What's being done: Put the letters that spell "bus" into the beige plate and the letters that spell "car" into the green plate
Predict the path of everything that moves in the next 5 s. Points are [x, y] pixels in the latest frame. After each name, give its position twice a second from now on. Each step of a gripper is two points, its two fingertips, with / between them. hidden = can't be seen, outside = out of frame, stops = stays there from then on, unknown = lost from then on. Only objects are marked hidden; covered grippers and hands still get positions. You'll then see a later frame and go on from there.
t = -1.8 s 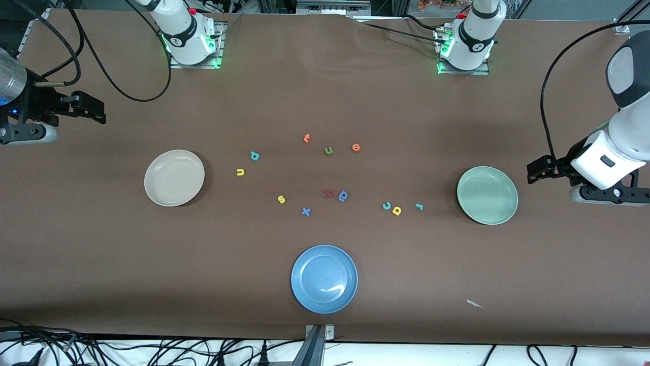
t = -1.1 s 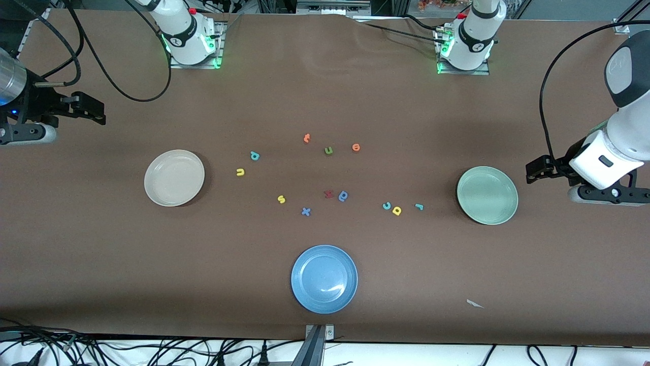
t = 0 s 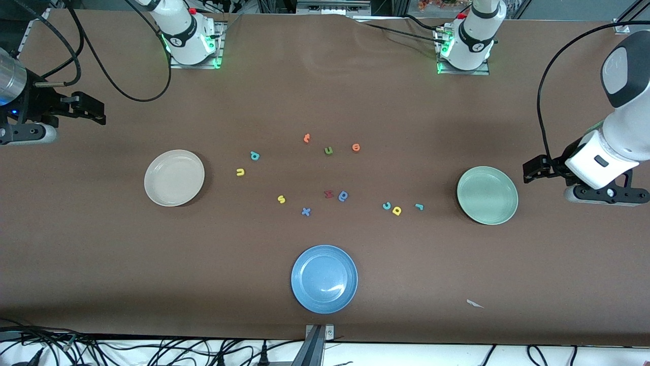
robot's left gripper: [526, 179]/[565, 182] [526, 179]/[565, 182] [525, 179]/[564, 182] [525, 179]/[563, 182] [524, 179]/[563, 181] [524, 179]/[562, 181] [519, 178]/[558, 181] [516, 177]/[554, 181] [516, 178]/[554, 182] [514, 177]/[553, 182] [482, 178]/[518, 181]

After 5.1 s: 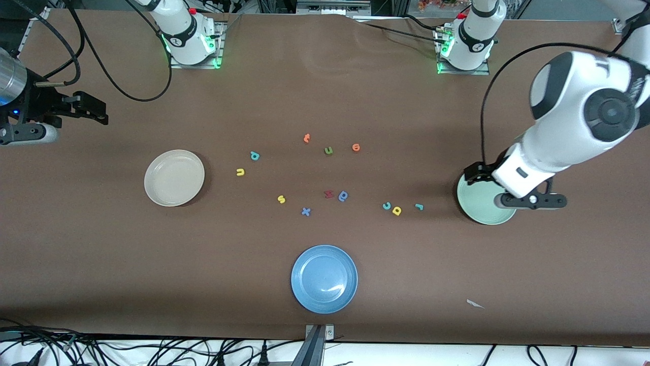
robot's left gripper: [469, 181]/[505, 182] [435, 201]/[466, 193] [426, 211]/[452, 198] [418, 215]/[438, 201] [414, 212]/[432, 198] [411, 210]/[425, 199] [412, 210]/[422, 201] [412, 209]/[422, 201] [415, 207]/[419, 204] [419, 209]/[421, 208] [458, 191]/[461, 190]
robot's right gripper: [63, 124]/[105, 121] [63, 124]/[105, 121] [62, 124]/[105, 122] [71, 136]/[112, 134] [96, 147]/[136, 142] [146, 172]/[181, 167] [200, 178]/[231, 174] [214, 176]/[241, 170] [221, 175]/[247, 169] [224, 174]/[249, 168] [227, 172]/[251, 167]

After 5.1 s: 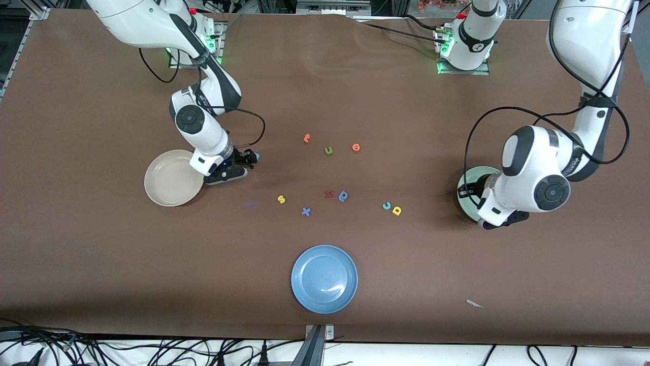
robot's left gripper: [464, 187]/[467, 186] [473, 184]/[476, 183] [465, 185]/[480, 183] [446, 200]/[471, 189] [410, 216]/[429, 198] [388, 215]/[405, 196] [388, 216]/[403, 199] [388, 213]/[398, 202] [390, 212]/[395, 206] [402, 218]/[408, 212] [445, 196]/[453, 193]
robot's right gripper: [227, 172]/[251, 167] [230, 173]/[251, 168] [232, 173]/[250, 169] [233, 173]/[249, 169] [235, 172]/[252, 168] [237, 172]/[250, 169] [240, 172]/[247, 170] [231, 171]/[238, 169] [185, 175]/[192, 172] [152, 172]/[161, 168] [161, 173]/[181, 165]

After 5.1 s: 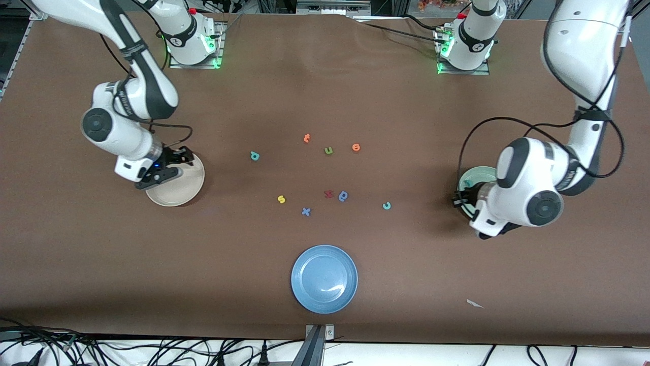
robot's left gripper: [457, 193]/[465, 190] [484, 183]/[492, 182] [482, 183]/[492, 181] [469, 192]/[495, 184] [433, 205]/[455, 188] [390, 215]/[408, 196] [379, 219]/[396, 200] [380, 215]/[391, 202] [378, 213]/[389, 201] [380, 210]/[386, 204] [386, 210]/[391, 205]
robot's right gripper: [171, 172]/[192, 164] [214, 162]/[237, 157] [234, 160]/[255, 157] [241, 162]/[259, 158] [243, 160]/[261, 156] [246, 157]/[262, 153] [247, 156]/[263, 152] [249, 156]/[262, 153] [251, 157]/[260, 155] [252, 157]/[260, 155] [226, 162]/[234, 159]

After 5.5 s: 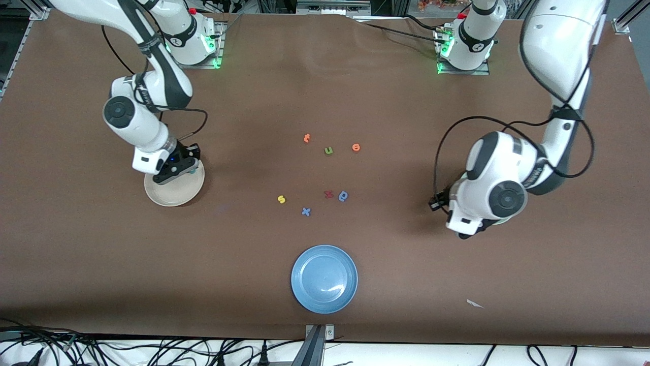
robot's left gripper: [435, 196]/[442, 192] [489, 192]/[497, 190] [506, 187]/[514, 186] [498, 190]/[510, 188] [503, 190]/[533, 187] [526, 187]/[562, 185] [537, 179]/[577, 181] [530, 177]/[570, 181] [530, 177]/[570, 181] [532, 164]/[575, 166] [553, 151]/[597, 151]
robot's right gripper: [187, 171]/[195, 167] [162, 174]/[172, 167] [158, 175]/[177, 164] [193, 184]/[213, 176] [230, 189]/[251, 183] [260, 192]/[281, 187] [268, 196]/[289, 192] [270, 201]/[290, 197] [273, 201]/[289, 198] [276, 202]/[284, 200] [268, 204]/[275, 203]

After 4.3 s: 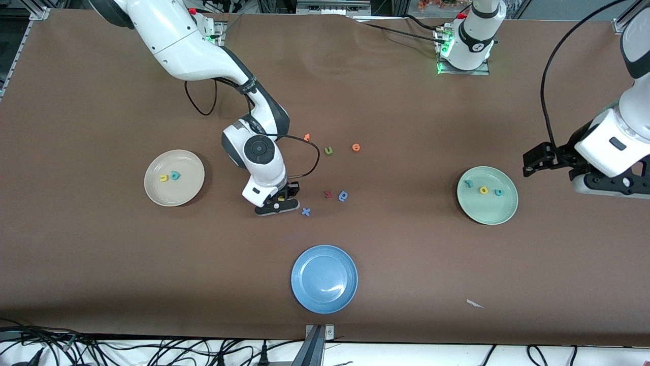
robot's left gripper: [526, 172]/[568, 176] [552, 156]/[595, 156] [558, 147]/[602, 146] [565, 145]/[609, 143] [566, 145]/[611, 143] [565, 142]/[609, 141] [556, 134]/[601, 134] [557, 131]/[601, 131] [556, 124]/[600, 124] [556, 117]/[600, 117] [556, 117]/[600, 117]
robot's right gripper: [275, 202]/[286, 199] [273, 203]/[280, 202] [244, 207]/[251, 205] [194, 197]/[201, 194] [172, 171]/[180, 168] [167, 164]/[189, 156] [150, 166]/[180, 156] [111, 157]/[147, 148] [79, 135]/[119, 127] [69, 129]/[110, 121] [72, 132]/[113, 124]

